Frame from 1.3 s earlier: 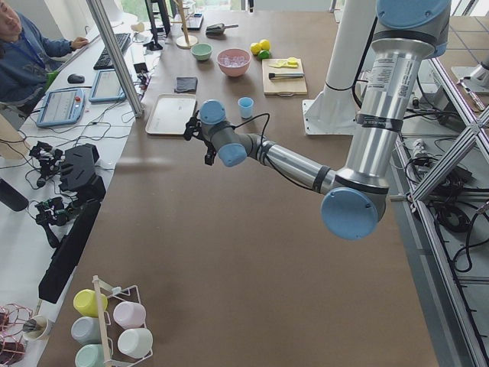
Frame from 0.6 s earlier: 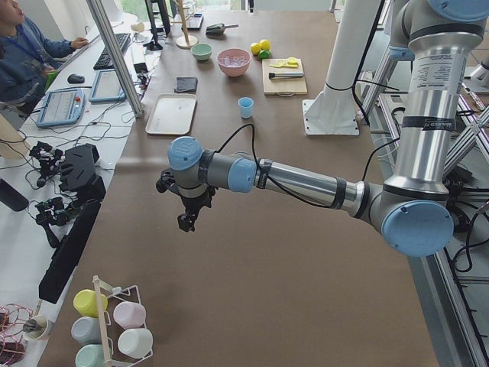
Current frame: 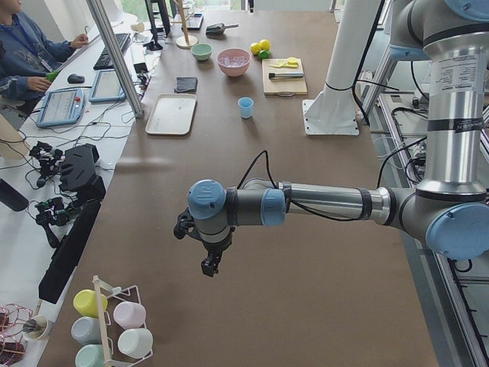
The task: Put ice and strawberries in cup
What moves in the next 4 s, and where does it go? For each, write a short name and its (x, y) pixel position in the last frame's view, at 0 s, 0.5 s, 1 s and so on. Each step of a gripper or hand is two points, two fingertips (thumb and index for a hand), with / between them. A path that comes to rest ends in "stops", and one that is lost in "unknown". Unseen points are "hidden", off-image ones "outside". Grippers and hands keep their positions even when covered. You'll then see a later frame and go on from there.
human hand on the right: (85, 42)/(89, 39) (86, 42)/(91, 38) (85, 41)/(92, 37) (83, 38)/(90, 34) (81, 36)/(88, 32) (58, 19)/(58, 12) outside outside outside
robot's left gripper: (215, 271)/(228, 245) (220, 281)/(231, 253) (223, 284)/(234, 256) (225, 287)/(235, 259) stops

